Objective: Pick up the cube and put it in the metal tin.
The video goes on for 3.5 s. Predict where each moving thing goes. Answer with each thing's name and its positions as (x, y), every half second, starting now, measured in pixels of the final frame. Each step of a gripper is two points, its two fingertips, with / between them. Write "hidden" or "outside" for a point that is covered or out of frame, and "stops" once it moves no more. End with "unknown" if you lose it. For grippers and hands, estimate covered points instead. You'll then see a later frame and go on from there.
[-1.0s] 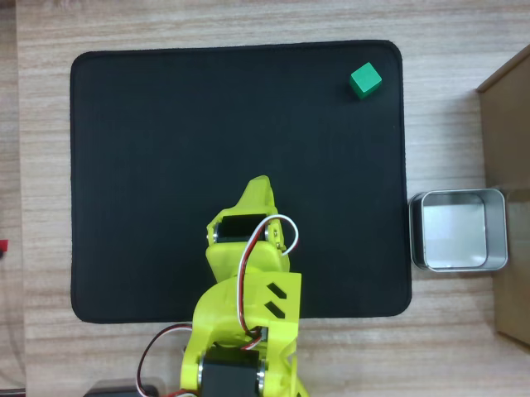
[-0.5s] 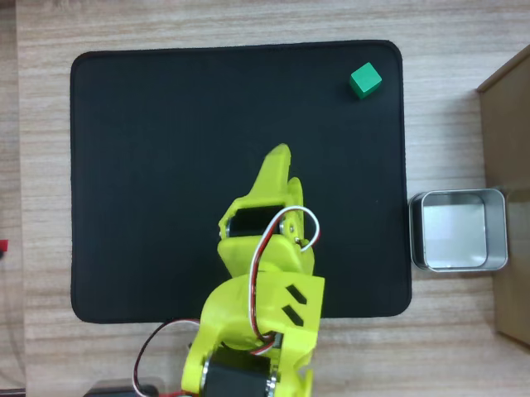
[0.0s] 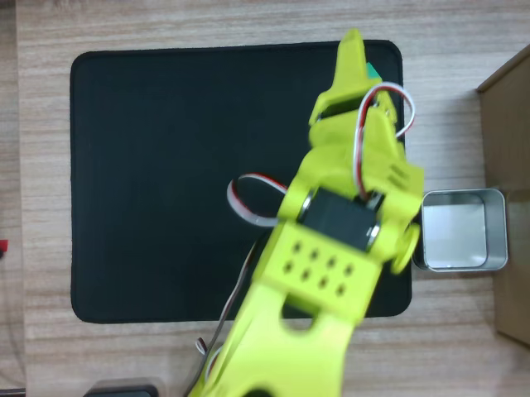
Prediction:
green cube: (365, 80) hidden hidden hidden (450, 131) (470, 211) hidden (455, 247)
gripper: (385, 120)/(372, 46) (403, 108)/(382, 52) (387, 112)/(381, 95) (414, 91)/(414, 76) (463, 136)/(460, 121) (498, 234)/(492, 219) (489, 233)/(477, 193) (376, 109)/(372, 73)

